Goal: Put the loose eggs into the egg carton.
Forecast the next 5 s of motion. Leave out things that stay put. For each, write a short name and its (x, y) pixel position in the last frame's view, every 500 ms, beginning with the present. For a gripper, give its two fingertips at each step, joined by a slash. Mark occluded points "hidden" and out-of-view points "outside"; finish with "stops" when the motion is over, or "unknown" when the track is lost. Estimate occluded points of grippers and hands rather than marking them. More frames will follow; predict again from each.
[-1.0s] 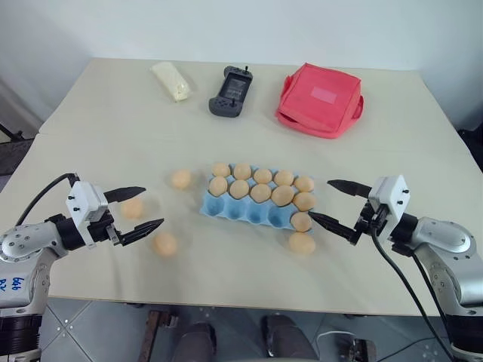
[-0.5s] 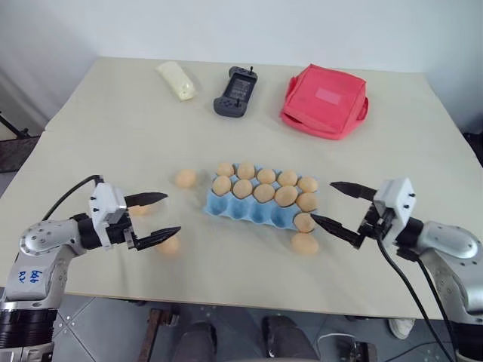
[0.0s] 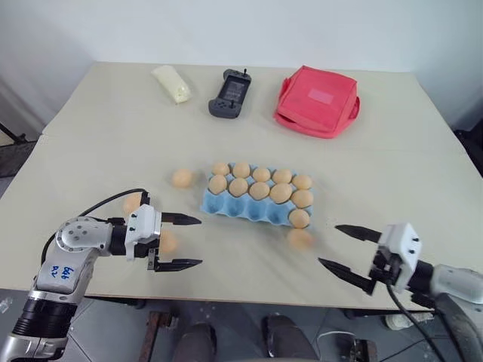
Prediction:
brown egg: (300, 239) (300, 241) (297, 249) (278, 204) (275, 207) (281, 208) (284, 208) (283, 207) stops
brown egg: (165, 243) (164, 242) (165, 242) (163, 244) (159, 244) (172, 236) (198, 217) (254, 197) (260, 202) (258, 205) (257, 206)
left gripper: (202, 222)/(203, 261) (188, 222)/(192, 259) (184, 222)/(190, 261) (185, 220)/(192, 257) (119, 229)/(134, 261) (163, 224)/(178, 252) (194, 211)/(206, 229) (251, 188)/(260, 210) (195, 187)/(208, 216) (143, 187)/(166, 210) (132, 187)/(156, 199)
right gripper: (334, 227)/(318, 259) (304, 231)/(281, 254) (287, 237)/(278, 252) (273, 186)/(260, 205) (298, 207)/(291, 244) (299, 216)/(295, 257) (300, 211)/(291, 250) (309, 209)/(296, 245) (301, 201)/(287, 239) (290, 198)/(278, 237) (285, 200)/(274, 238)

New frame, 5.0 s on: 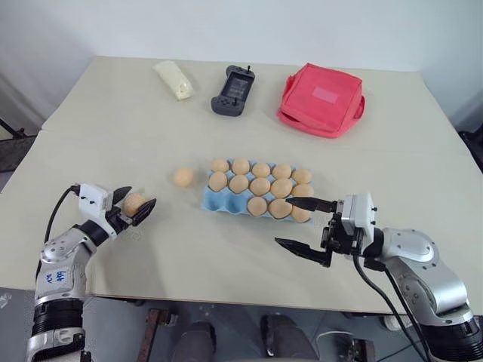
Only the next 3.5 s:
brown egg: (280, 208) (286, 208) (284, 207) (284, 207) (287, 208) stops
brown egg: (257, 206) (263, 205) (262, 205) (261, 205) (264, 205) stops
brown egg: (134, 205) (210, 189) (236, 198) (239, 201) (241, 202) stops
brown egg: (183, 177) hidden hidden hidden hidden (194, 172) (196, 168) (221, 196)
left gripper: (132, 187)/(156, 199) (218, 176)/(229, 193) (238, 174)/(248, 199) (216, 168)/(229, 192) (197, 162)/(214, 182) (184, 159)/(205, 173) (190, 164)/(205, 176) (218, 186)/(227, 205)
right gripper: (285, 200)/(274, 238) (290, 199)/(277, 236) (299, 197)/(282, 232) (298, 196)/(280, 231) (296, 196)/(279, 232) (294, 197)/(278, 233) (294, 202)/(277, 235) (296, 207)/(278, 241)

